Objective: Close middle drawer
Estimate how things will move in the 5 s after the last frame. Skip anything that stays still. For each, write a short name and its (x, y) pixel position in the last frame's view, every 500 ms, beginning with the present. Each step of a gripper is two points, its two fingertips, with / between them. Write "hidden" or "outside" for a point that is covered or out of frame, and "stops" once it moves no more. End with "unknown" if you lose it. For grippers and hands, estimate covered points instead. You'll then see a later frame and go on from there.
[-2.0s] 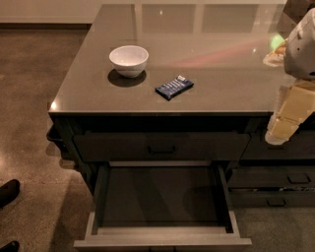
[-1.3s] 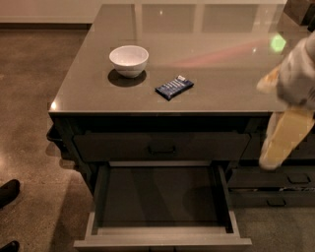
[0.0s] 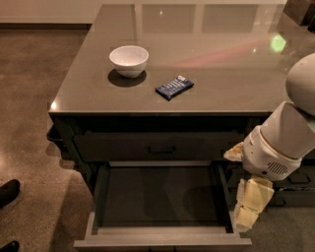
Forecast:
robot gripper: (224, 156)/(240, 230) (196, 193)/(211, 246) (181, 211)/(198, 250) (176, 219)/(194, 250) (176, 226)/(191, 250) (176, 233)/(188, 250) (175, 236)/(187, 250) (181, 240)/(190, 250) (181, 245)/(190, 250) (181, 248)/(189, 250) (181, 249)/(189, 250)

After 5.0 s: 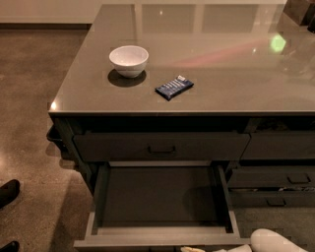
dark gray drawer: (162, 206) (162, 206) (162, 196) (161, 186) (161, 186) (161, 182) (161, 173) (161, 173) (161, 172) (161, 167) (161, 162)
robot gripper: (181, 249)/(189, 250) (179, 248)/(187, 250) (176, 239)/(185, 250) (175, 230)/(184, 250) (175, 225)/(184, 250) (175, 218)/(183, 250) (176, 209)/(182, 250) (176, 207)/(181, 250) (174, 202)/(180, 250) (175, 193)/(179, 244) (175, 188)/(179, 238)

